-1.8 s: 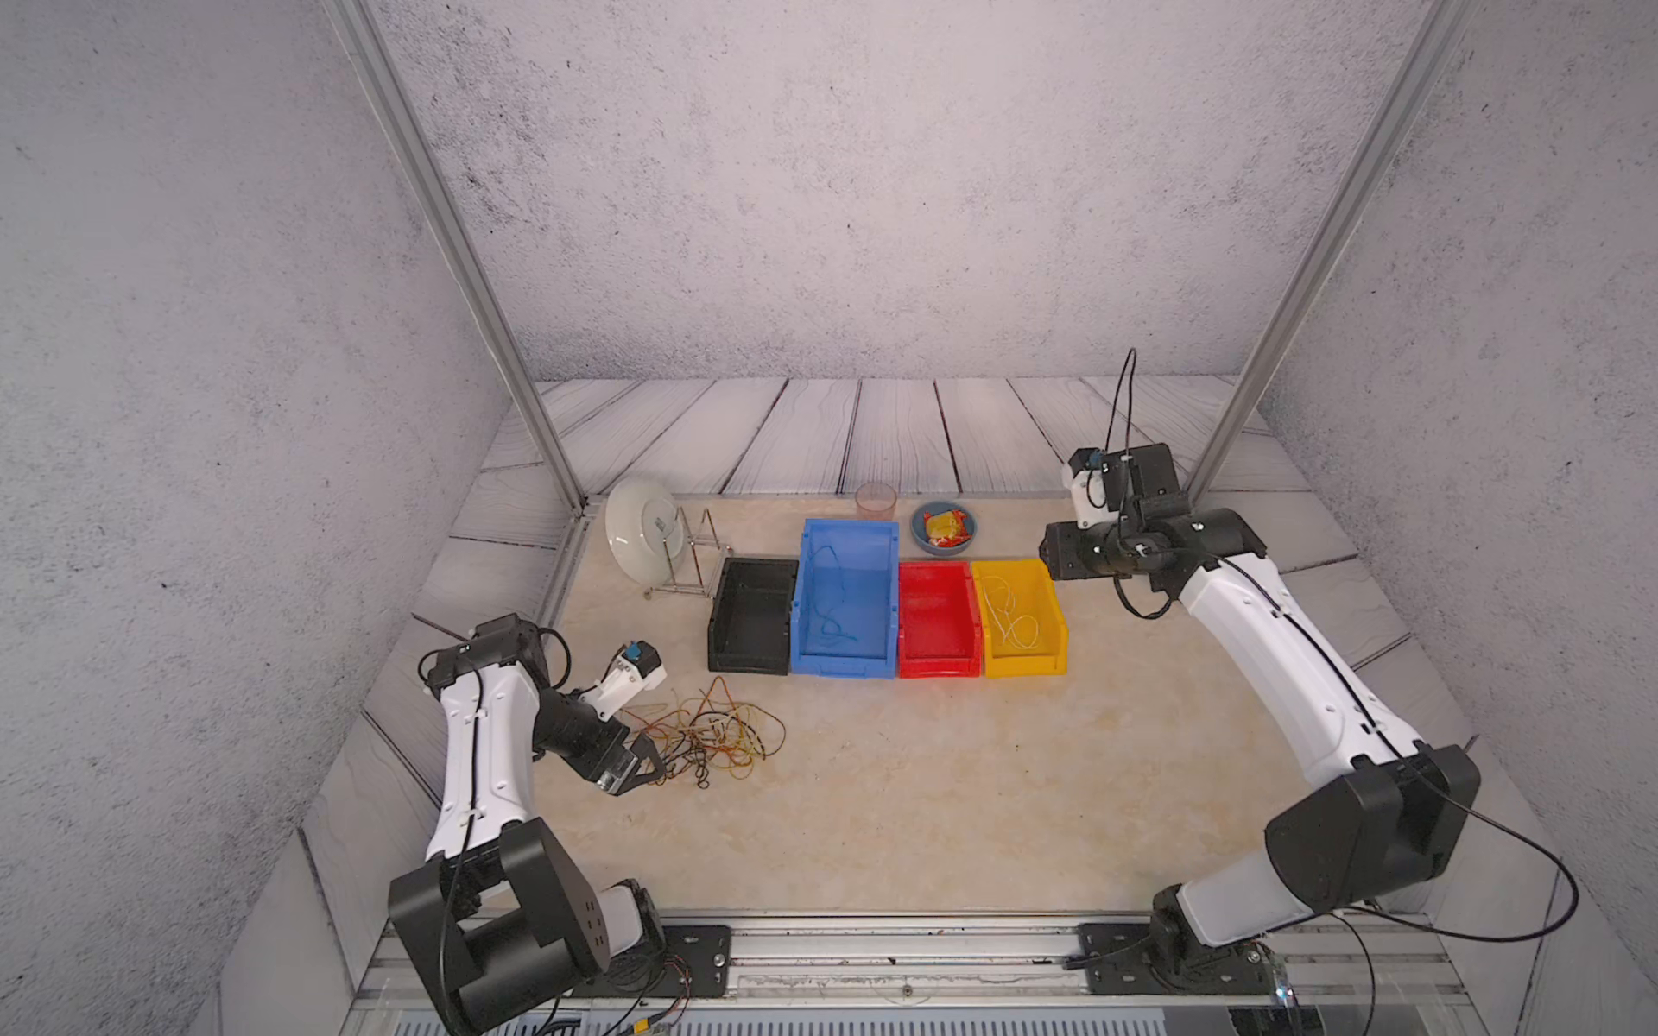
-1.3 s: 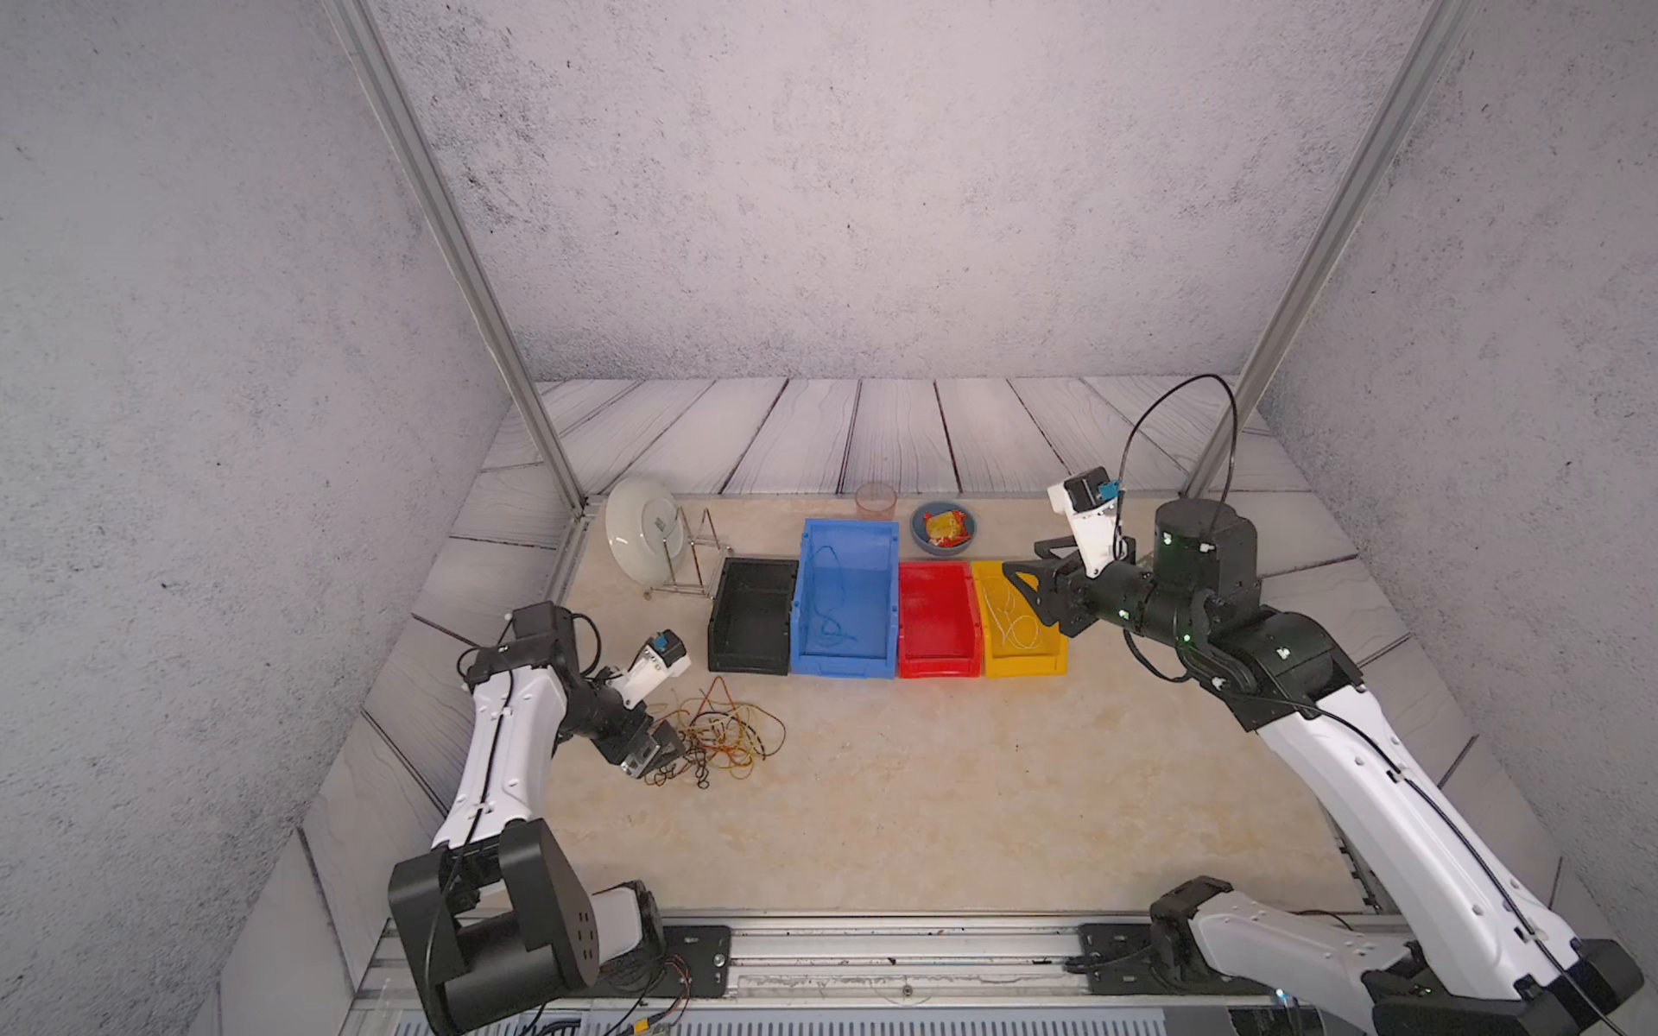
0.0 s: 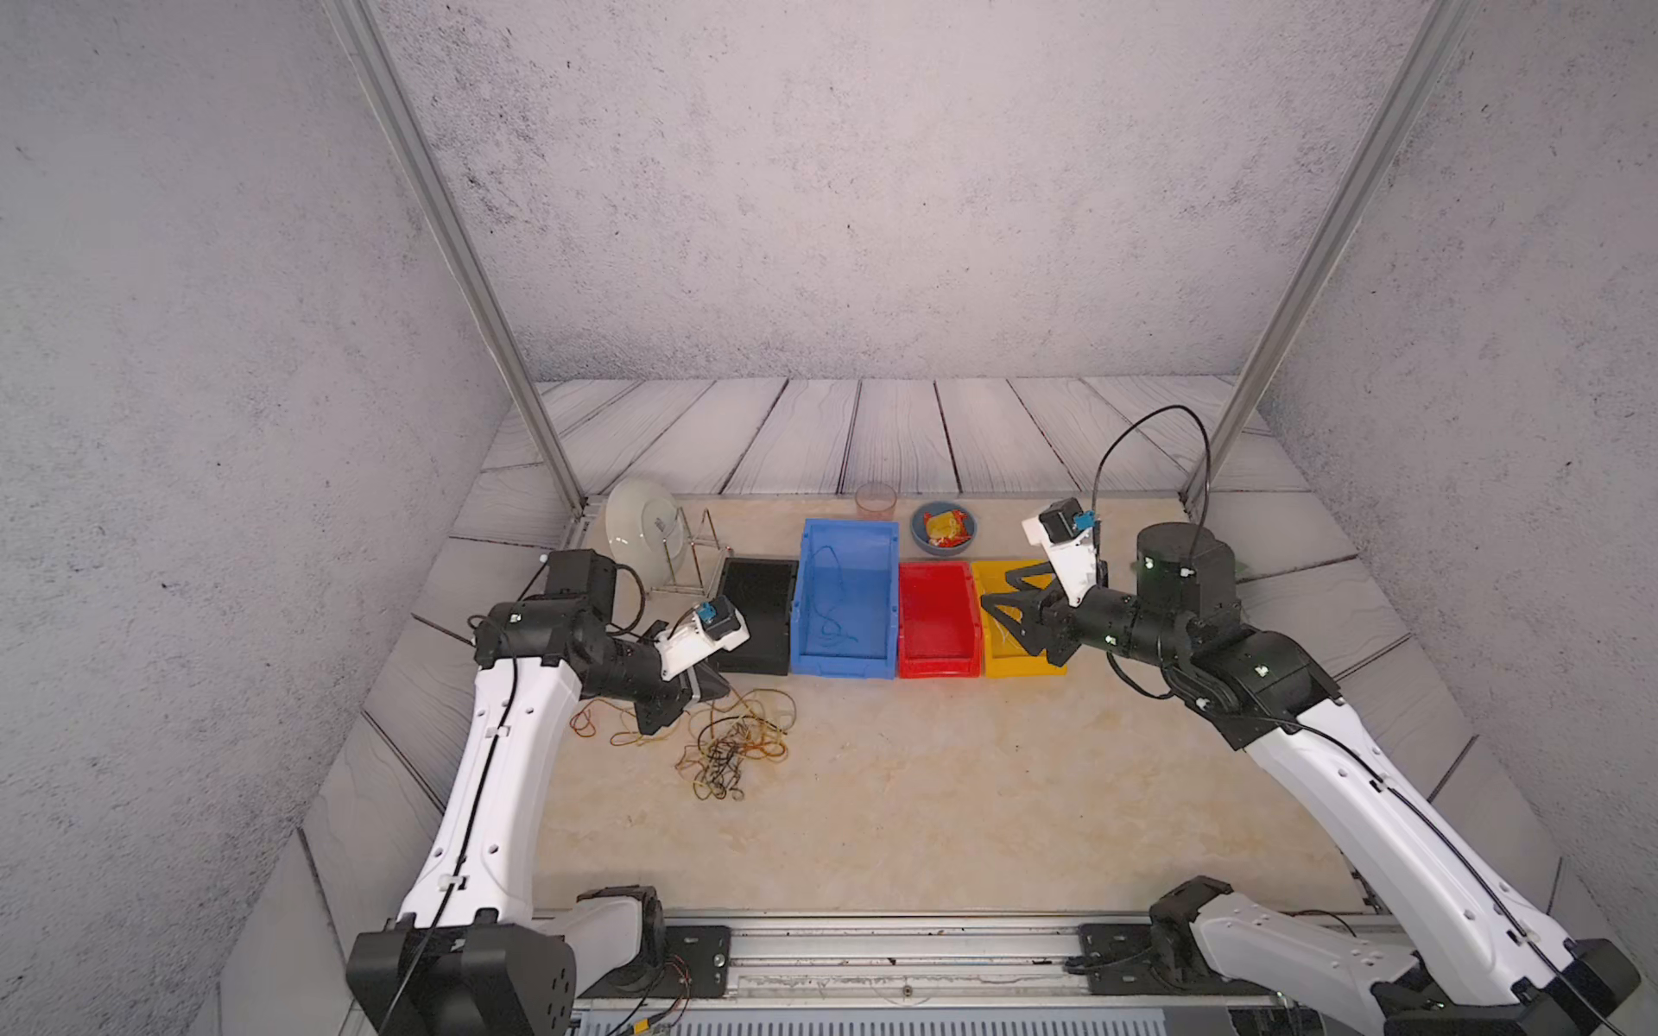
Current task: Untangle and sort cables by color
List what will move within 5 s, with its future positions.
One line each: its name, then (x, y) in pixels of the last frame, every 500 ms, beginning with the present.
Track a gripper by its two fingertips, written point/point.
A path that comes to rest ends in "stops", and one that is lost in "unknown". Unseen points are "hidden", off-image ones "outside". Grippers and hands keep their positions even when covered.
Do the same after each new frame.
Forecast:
thin red cable: (611, 723) (611, 723) (611, 723) (611, 723) (619, 697) (641, 621) (819, 592) (885, 669) (901, 698) (911, 698) (926, 699)
thin yellow cable: (645, 725) (645, 725) (645, 725) (642, 725) (637, 699) (642, 619) (802, 609) (870, 683) (885, 714) (881, 732) (883, 753)
robot's left gripper: (726, 690)/(727, 691) (766, 667)/(772, 692) (627, 686)/(660, 715) (623, 725)/(651, 748) (641, 745)/(641, 746) (646, 643)/(647, 644) (821, 598)/(821, 599) (896, 711)/(896, 713) (890, 720)/(890, 722) (889, 719)/(888, 721) (865, 688)/(862, 708)
robot's right gripper: (981, 600)/(1006, 578) (922, 673)/(935, 637) (886, 689)/(899, 649) (894, 692)/(907, 650) (897, 697)/(909, 657) (899, 694)/(912, 654) (934, 651)/(956, 611) (955, 699)/(981, 637) (906, 739)/(910, 677) (912, 666)/(912, 665) (953, 650)/(954, 648)

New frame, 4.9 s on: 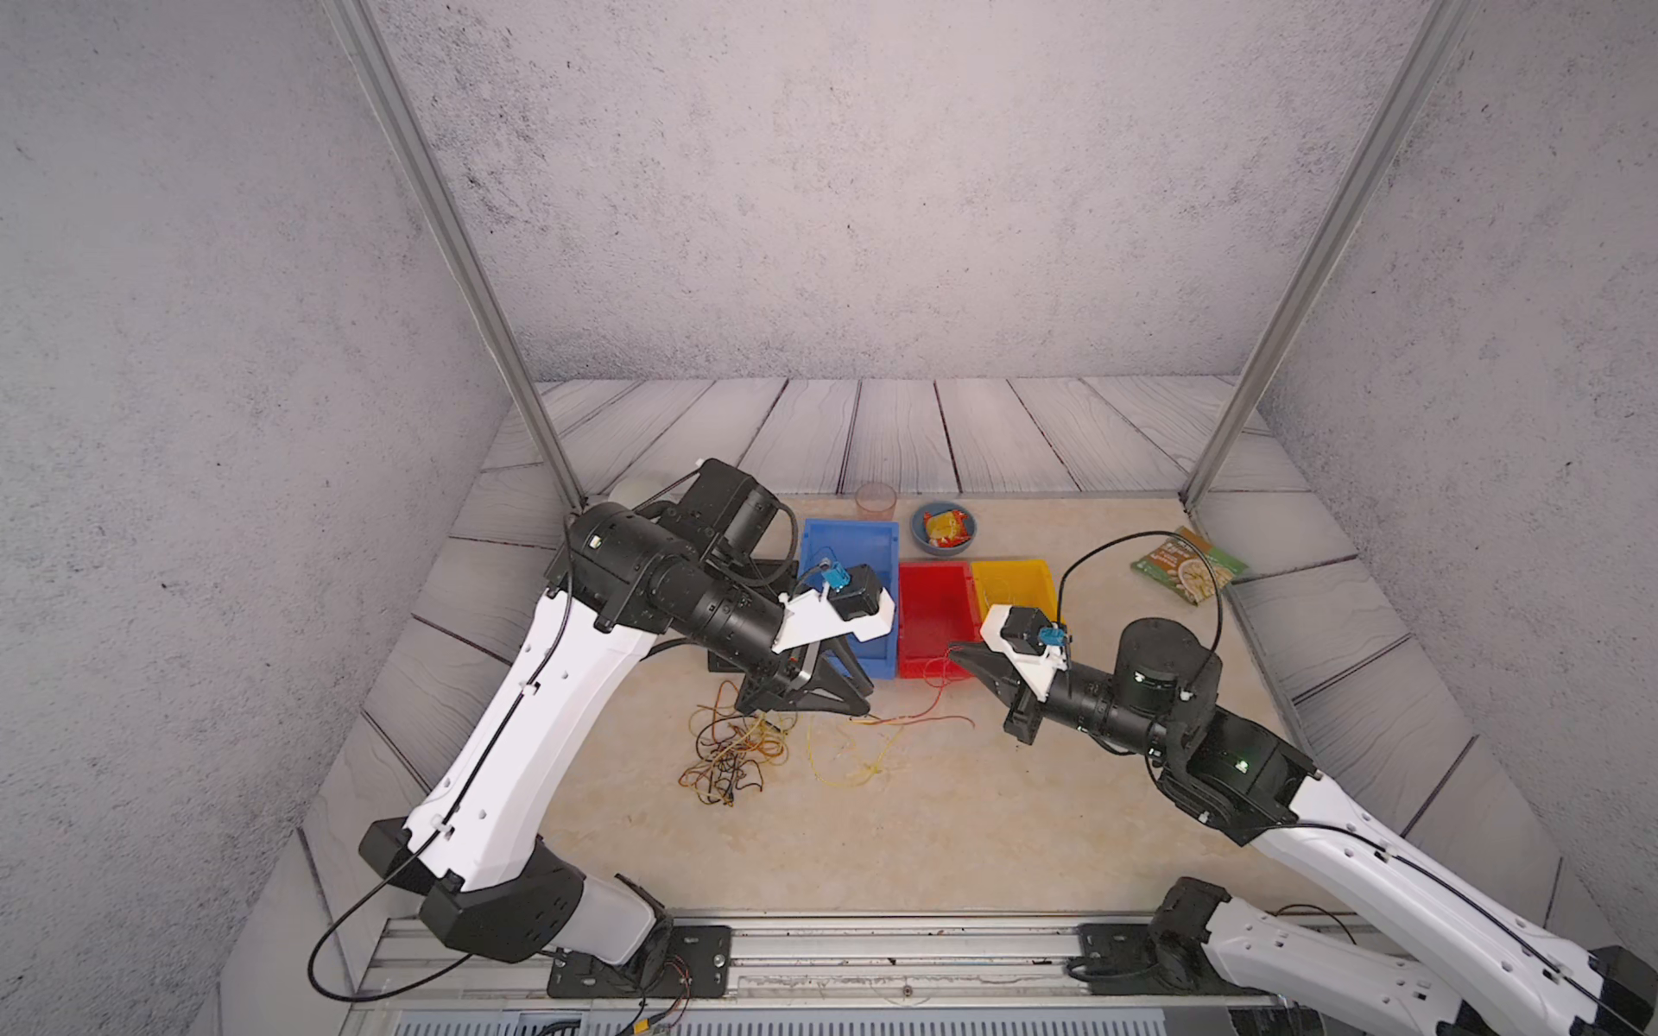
thin red cable: (922, 699) (939, 699) (955, 699) (943, 658) (940, 640) (915, 616) (919, 620) (910, 621) (922, 596) (925, 597) (935, 599)
thin yellow cable: (876, 754) (912, 749) (949, 744) (894, 746) (920, 702) (886, 692) (885, 700) (904, 767) (904, 746) stops
robot's left gripper: (868, 692)/(864, 710) (866, 692)/(865, 719) (857, 648)/(864, 683) (863, 676)/(875, 707) (863, 657)/(869, 696) (864, 656)/(864, 708) (871, 619)/(873, 675) (852, 631)/(855, 685) (850, 651)/(854, 704) (797, 630)/(813, 680) (760, 635)/(784, 684)
robot's right gripper: (949, 650)/(949, 648) (963, 661)/(964, 659) (968, 649)/(969, 647) (966, 592)/(967, 591) (953, 579)/(954, 577) (956, 562)/(957, 560) (942, 572)/(943, 570) (944, 565)/(945, 564) (945, 590)/(946, 589) (951, 557)/(952, 556) (983, 552)/(985, 552)

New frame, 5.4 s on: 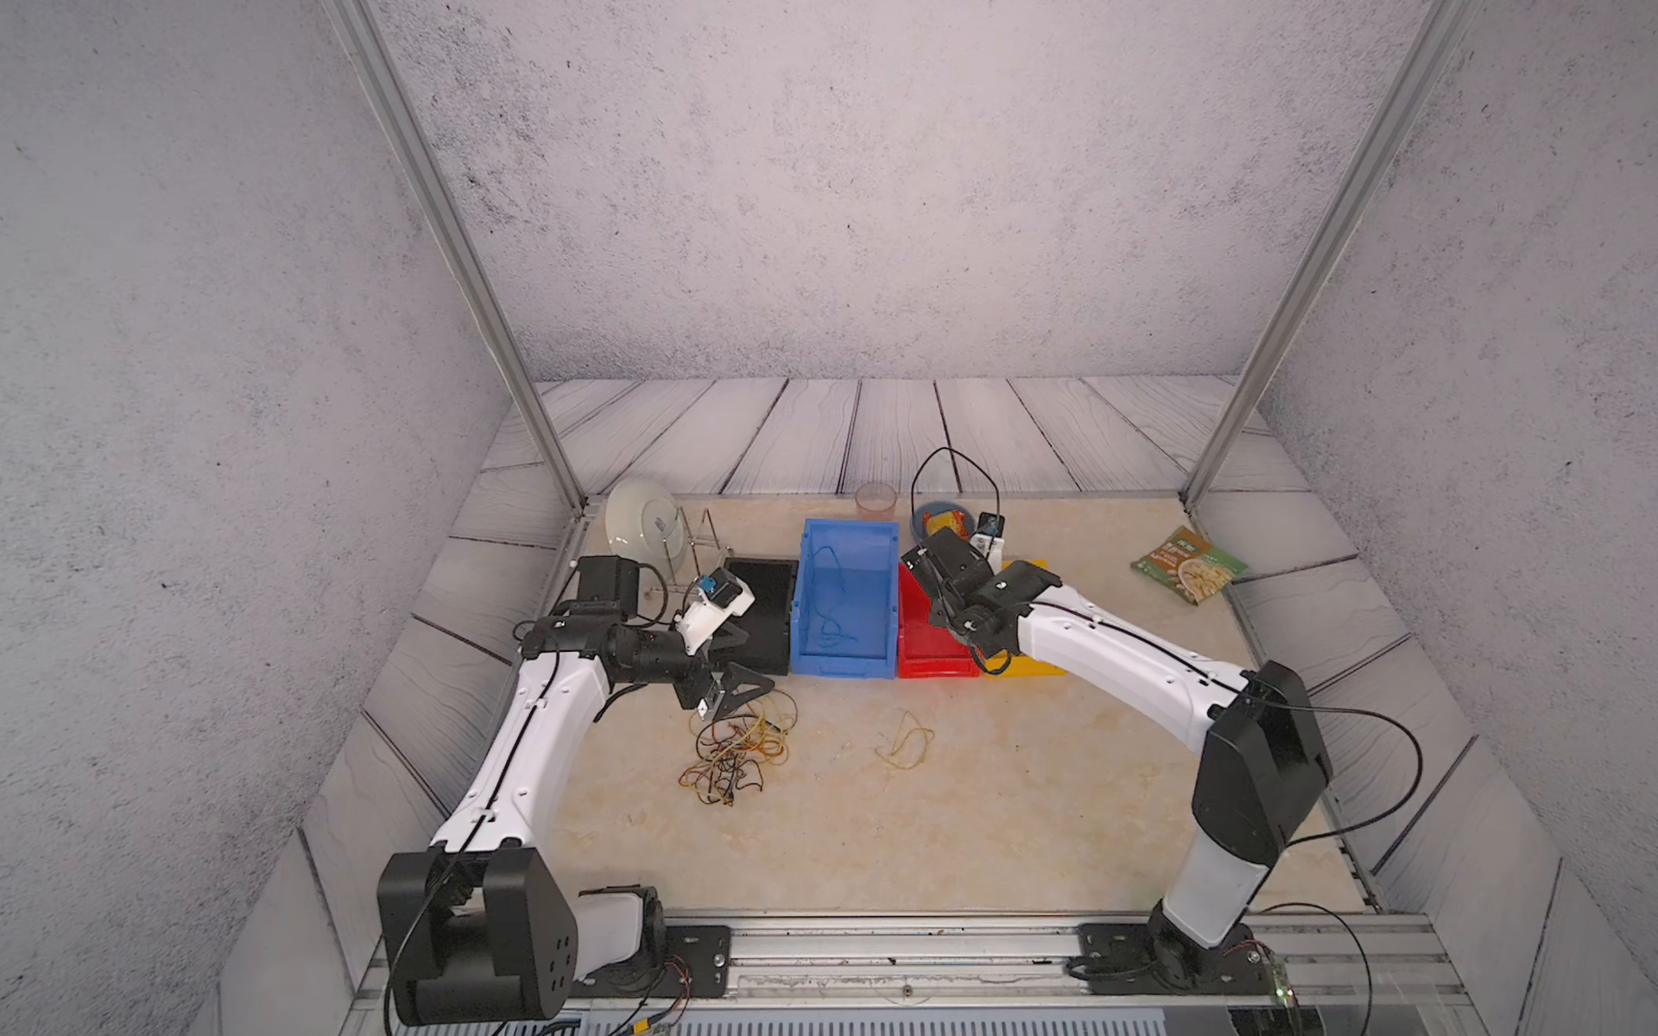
robot's left gripper: (745, 638)/(771, 685) (746, 649)/(771, 696) (743, 649)/(768, 695) (741, 649)/(767, 695) (734, 656)/(760, 703) (726, 689)/(750, 739) (715, 705)/(741, 754) (721, 718)/(742, 761) (732, 736)/(746, 769) (734, 753)/(736, 761) (734, 744)/(734, 745)
robot's right gripper: (973, 597)/(974, 597) (965, 611)/(966, 611) (954, 605)/(955, 606) (939, 602)/(961, 606) (946, 558)/(984, 564) (943, 610)/(988, 595) (924, 684)/(951, 649) (923, 720)/(944, 679) (920, 732)/(939, 691) (920, 742)/(937, 700) (941, 666)/(984, 647)

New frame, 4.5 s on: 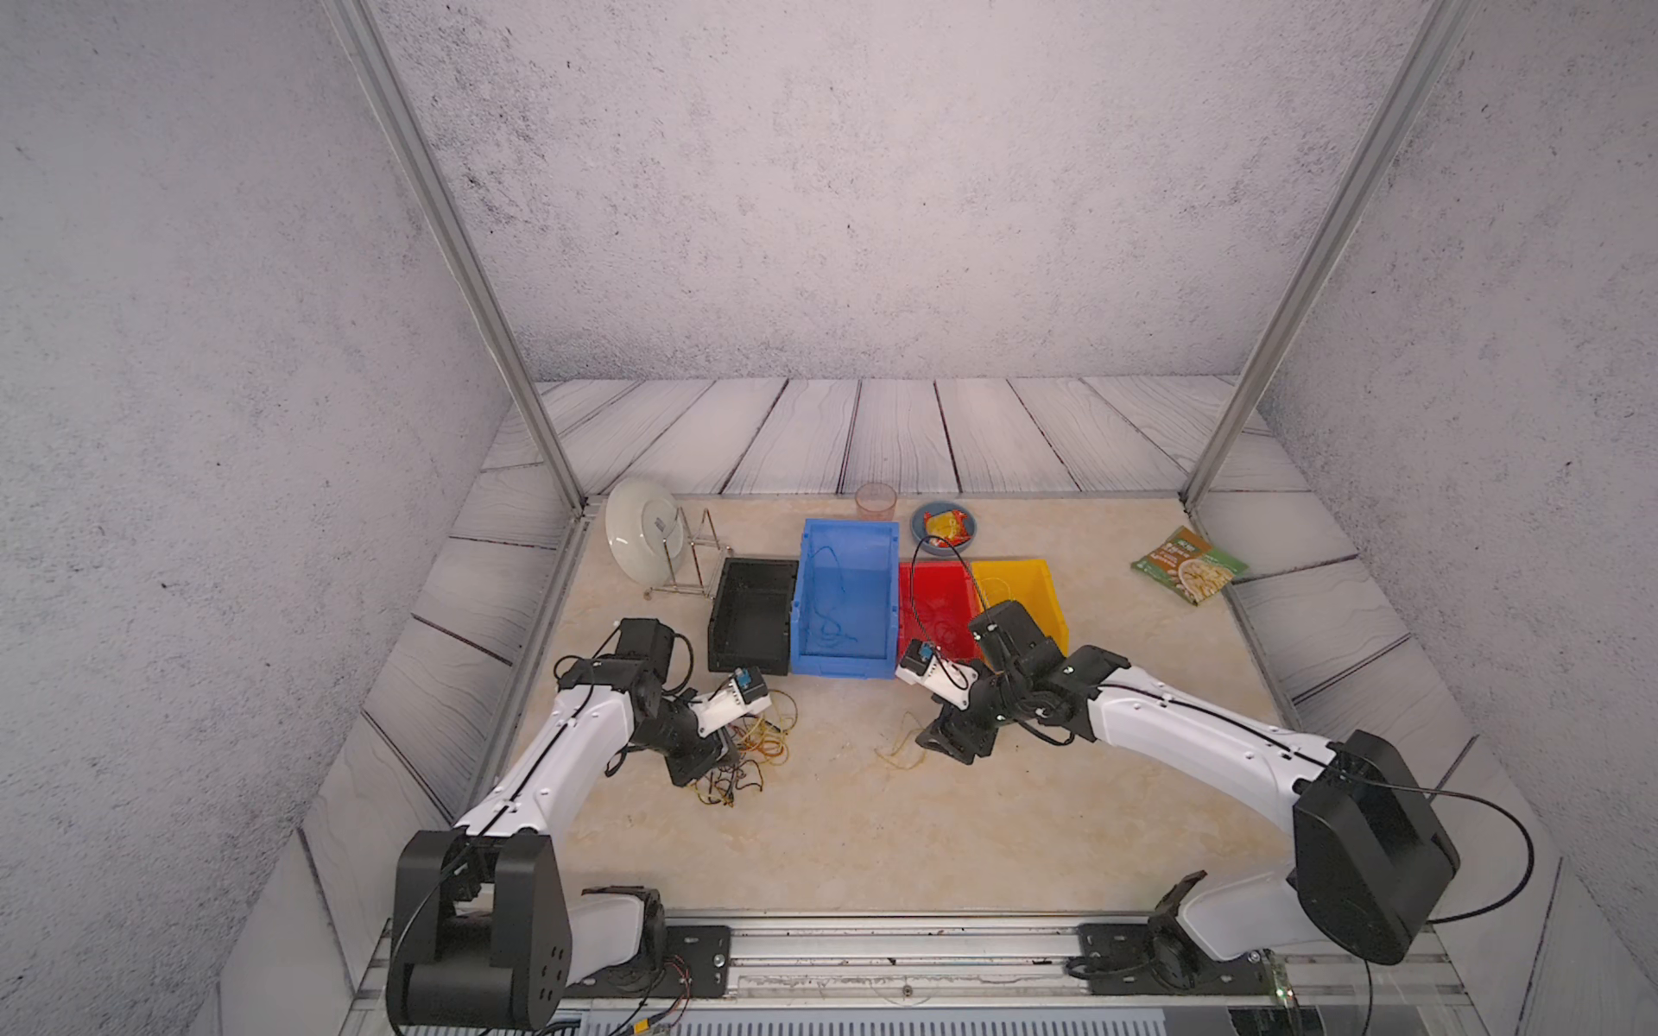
thin yellow cable: (904, 746) (904, 746) (904, 746) (904, 746) (904, 746) (906, 747) (916, 745) (936, 728) (980, 666) (1016, 611) (1019, 622)
robot's left gripper: (734, 753)/(736, 761) (734, 744)/(734, 745) (731, 720)/(741, 739) stops
robot's right gripper: (920, 742)/(937, 700) (941, 666)/(984, 647) (939, 705)/(985, 718) (893, 719)/(940, 727) (904, 731)/(943, 735) (906, 738)/(949, 742) (915, 744)/(925, 744) (943, 718)/(945, 718) (1000, 639)/(1002, 639) (1034, 606)/(1036, 606) (1024, 592)/(1026, 592)

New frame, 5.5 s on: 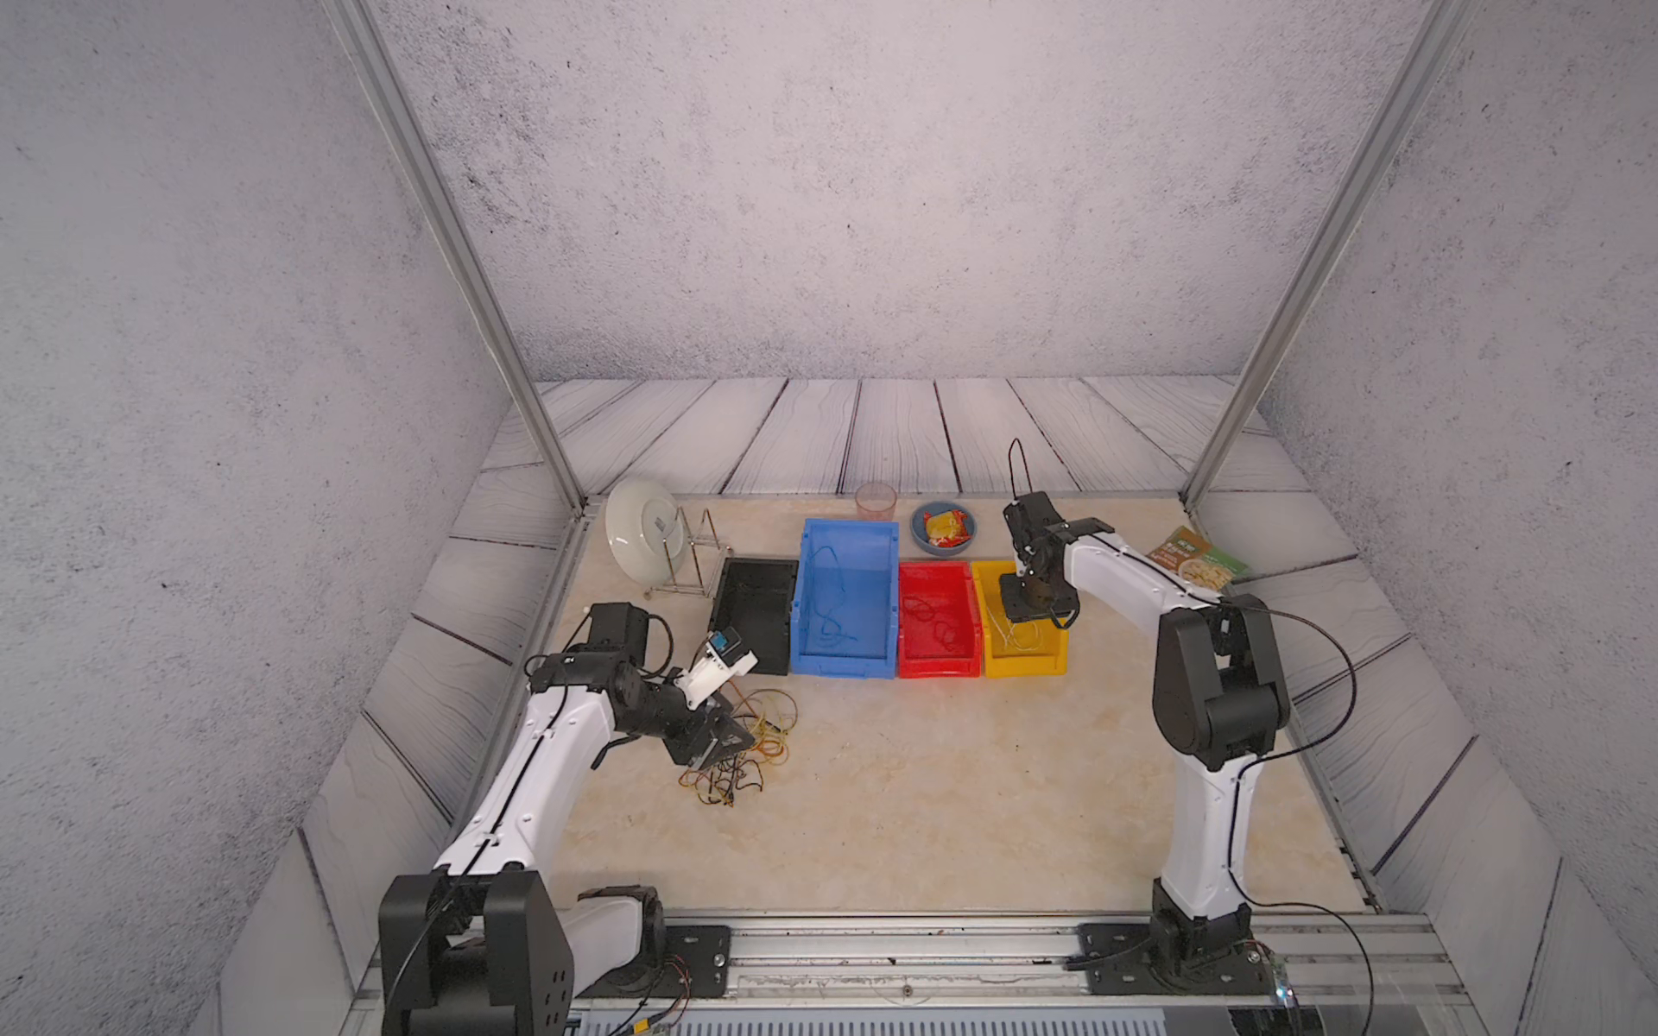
thick yellow cable: (746, 725) (746, 725) (746, 725) (761, 684) (793, 665) (804, 657) (808, 649) (791, 615) (728, 546) (681, 539) (773, 587)
black cable: (725, 761) (725, 761) (725, 761) (748, 720) (806, 716) (822, 719) (826, 721) (829, 711) (819, 689) (767, 681) (812, 732)
orange cable: (743, 743) (743, 743) (743, 743) (772, 708) (827, 708) (852, 713) (868, 717) (892, 743) (920, 772) (938, 787) (907, 785)
thin red cable: (725, 723) (725, 723) (725, 723) (742, 704) (785, 708) (797, 708) (799, 706) (779, 673) (743, 619) (666, 611) (753, 670)
robot's left gripper: (730, 711)/(751, 742) (745, 698)/(770, 741) (738, 722)/(752, 747) (748, 680)/(749, 682) (785, 652)/(785, 654) (799, 660)/(799, 662) (801, 656)/(801, 658) (778, 596)/(779, 598) (699, 519)/(701, 520) (660, 516)/(662, 518) (766, 576)/(767, 578)
robot's right gripper: (1018, 612)/(1043, 609) (1060, 547)/(1093, 546) (1051, 568)/(1082, 567) (999, 601)/(1026, 595) (942, 663)/(965, 629) (896, 731)/(902, 666) (852, 690)/(853, 688) (890, 726)/(891, 723) (914, 753)/(915, 750) (929, 770)/(930, 768) (924, 770)/(943, 712)

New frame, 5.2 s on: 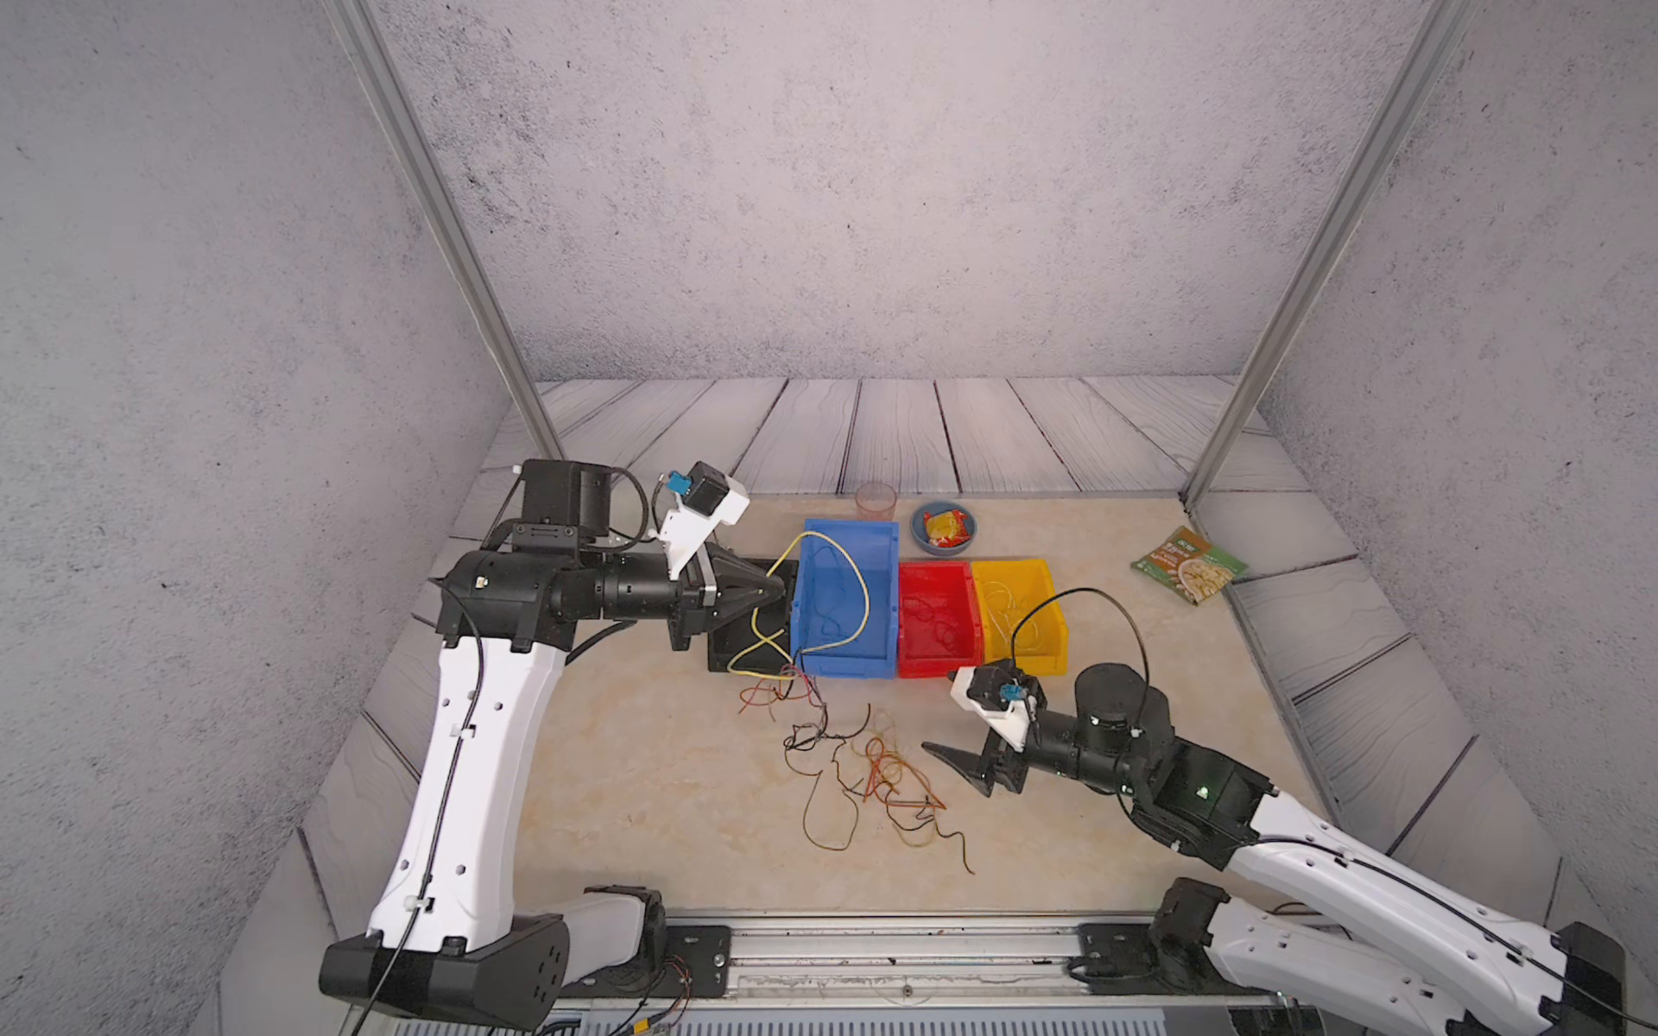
thick yellow cable: (803, 603) (821, 593) (824, 577) (810, 554) (763, 519) (700, 523) (663, 523) (735, 540) (772, 573) (805, 604) (839, 611)
black cable: (826, 749) (830, 749) (827, 762) (821, 786) (847, 795) (897, 774) (906, 774) (890, 789) stops
thin red cable: (782, 689) (798, 678) (801, 663) (793, 640) (794, 607) (795, 628) (873, 734) (900, 748) stops
robot's left gripper: (780, 587)/(781, 588) (805, 579)/(805, 580) (809, 561)/(810, 563) (783, 526)/(784, 526) (738, 497)/(740, 498) (673, 503)/(675, 504) (635, 512)/(637, 512) (707, 524)/(709, 525) (744, 525)/(746, 526) (784, 601)/(784, 602) (787, 641)/(787, 648)
robot's right gripper: (923, 745)/(949, 678) (844, 689)/(866, 631) (810, 686)/(817, 656) (808, 692)/(809, 691) (847, 715)/(848, 713) (926, 698)/(927, 697) (944, 694)/(944, 692) (909, 752)/(916, 720) (908, 705)/(941, 635) (865, 680)/(902, 602) (846, 648)/(847, 646)

